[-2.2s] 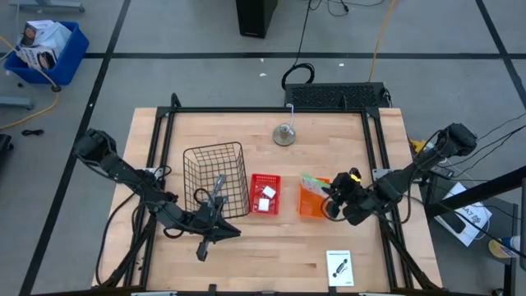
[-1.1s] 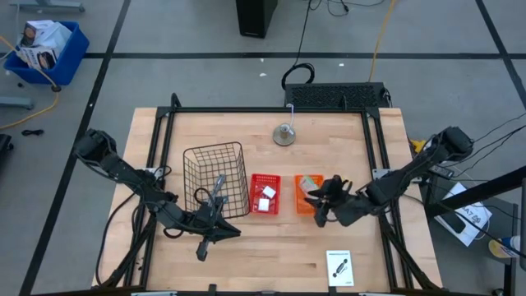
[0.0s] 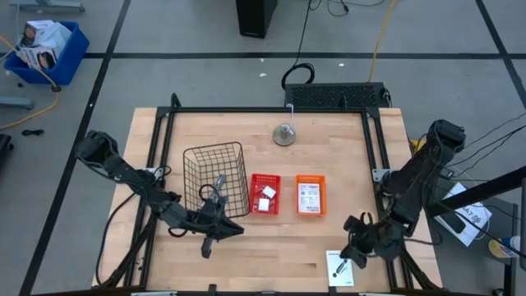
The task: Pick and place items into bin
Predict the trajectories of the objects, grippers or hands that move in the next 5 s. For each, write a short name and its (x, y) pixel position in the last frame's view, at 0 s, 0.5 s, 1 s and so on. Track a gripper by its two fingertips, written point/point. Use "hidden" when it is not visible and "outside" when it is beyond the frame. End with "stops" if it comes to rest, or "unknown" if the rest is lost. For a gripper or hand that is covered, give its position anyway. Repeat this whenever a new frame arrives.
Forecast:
white box with green edge: (339, 268) (339, 268) (333, 268) (326, 269) (315, 270) (305, 265) (303, 258) (300, 257) (296, 260) (297, 270) (290, 278)
robot's left gripper: (244, 231)/(244, 233) (244, 233)/(243, 235) (244, 233)/(243, 235) (242, 238)/(241, 240) (230, 255)/(229, 257) (213, 281)/(212, 283) (234, 278)/(234, 280) (242, 271)/(242, 273) (253, 262)/(253, 263) (259, 255)/(259, 257) (260, 253)/(260, 255)
robot's right gripper: (340, 257)/(341, 255) (345, 268)/(349, 266) (347, 267)/(351, 265) (335, 262)/(339, 259) (319, 259)/(323, 256) (310, 255)/(313, 252) (306, 248)/(308, 244) (304, 245)/(307, 241) (297, 249)/(299, 245) (300, 263)/(300, 258) (301, 278)/(301, 275)

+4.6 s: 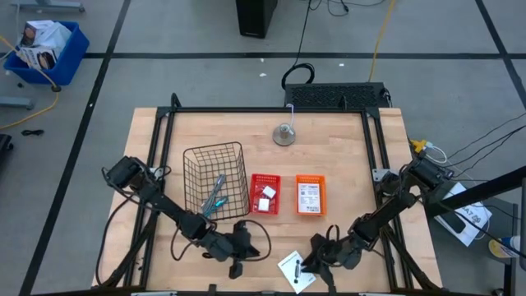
white box with green edge: (297, 272) (287, 274) (277, 259) (277, 244) (280, 241) (279, 241) (277, 245) (273, 248) (273, 242) (283, 236) (284, 236)
robot's left gripper: (260, 254)/(260, 256) (260, 253)/(260, 255) (260, 253)/(260, 255) (249, 257)/(249, 258) (256, 251)/(256, 252) (262, 246)/(262, 248) (264, 249)/(264, 251) (263, 247)/(263, 248) (266, 248)/(267, 249) (266, 248)/(267, 249) (268, 252)/(268, 254)
robot's right gripper: (301, 271)/(301, 266) (299, 274)/(299, 274) (293, 248)/(293, 248) (285, 243)/(285, 243) (289, 241)/(289, 241) (298, 236)/(298, 236) (287, 248)/(287, 248) (281, 253)/(282, 251) (273, 247)/(273, 243) (278, 251)/(279, 247) (286, 244)/(286, 244)

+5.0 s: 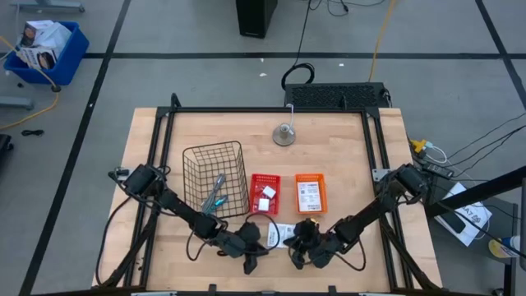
white box with green edge: (309, 196) (309, 196) (309, 196) (309, 196) (309, 196) (309, 196) (309, 196) (309, 190) (310, 176) stops
orange plastic basket: (311, 193) (311, 193) (311, 193) (311, 193) (311, 193) (311, 193) (311, 193) (311, 188) (311, 174) stops
white box with green edge: (284, 236) (284, 243) (284, 244) (283, 245) (282, 247) (279, 249) (275, 247) (283, 234) (307, 212) (307, 212) (299, 230)
robot's left gripper: (268, 252)/(268, 253) (266, 252)/(267, 253) (265, 246)/(265, 247) (266, 242)/(267, 243) (266, 242)/(267, 243) (266, 242)/(267, 243) (267, 242)/(267, 243) (272, 252)/(273, 253) stops
robot's right gripper: (286, 243)/(286, 243) (280, 255)/(280, 255) (298, 252)/(298, 252) (304, 248)/(304, 248) (292, 252)/(292, 252) (289, 252)/(289, 252) (281, 251)/(281, 251) (277, 238)/(277, 238) (280, 245)/(280, 245) (301, 218)/(301, 218) (297, 239)/(297, 239)

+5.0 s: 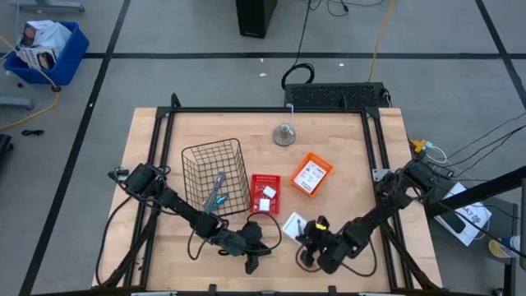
white box with green edge: (299, 230) (298, 238) (299, 239) (298, 239) (291, 244) (284, 248) (282, 250) (284, 251) (288, 249) stops
robot's right gripper: (297, 239)/(297, 239) (290, 252)/(290, 252) (307, 226)/(307, 226) (311, 234)/(311, 234) (303, 239)/(303, 239) (294, 243)/(294, 243) (292, 244)/(292, 244) (288, 247)/(288, 247) (296, 246)/(296, 246) (310, 239)/(310, 239) (299, 244)/(299, 244)

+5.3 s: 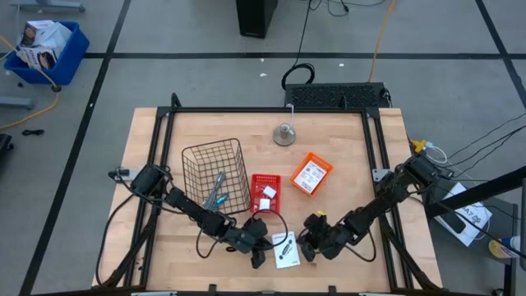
robot's left gripper: (272, 246)/(272, 247) (271, 248)/(271, 249) (272, 246)/(273, 248) (275, 245)/(276, 246) (275, 245)/(276, 246) (278, 250)/(278, 251) (280, 251)/(280, 252) (281, 250)/(281, 251) (280, 253)/(280, 254) stops
robot's right gripper: (296, 241)/(296, 241) (290, 243)/(290, 243) (286, 245)/(286, 245) stops

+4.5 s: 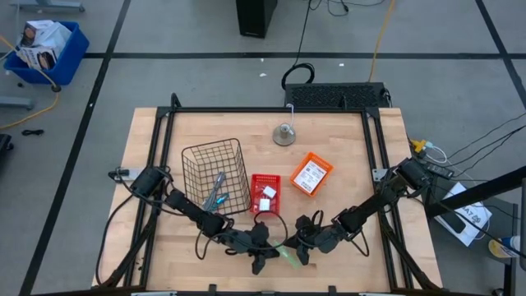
robot's right gripper: (283, 243)/(283, 243) (283, 244)/(283, 243) (282, 246)/(283, 242) (285, 246)/(286, 243) (291, 243)/(292, 239) (292, 258)/(292, 252) (295, 258)/(297, 252) (294, 259)/(297, 253) (291, 264)/(293, 258) (296, 263)/(298, 256) (290, 267)/(292, 261)

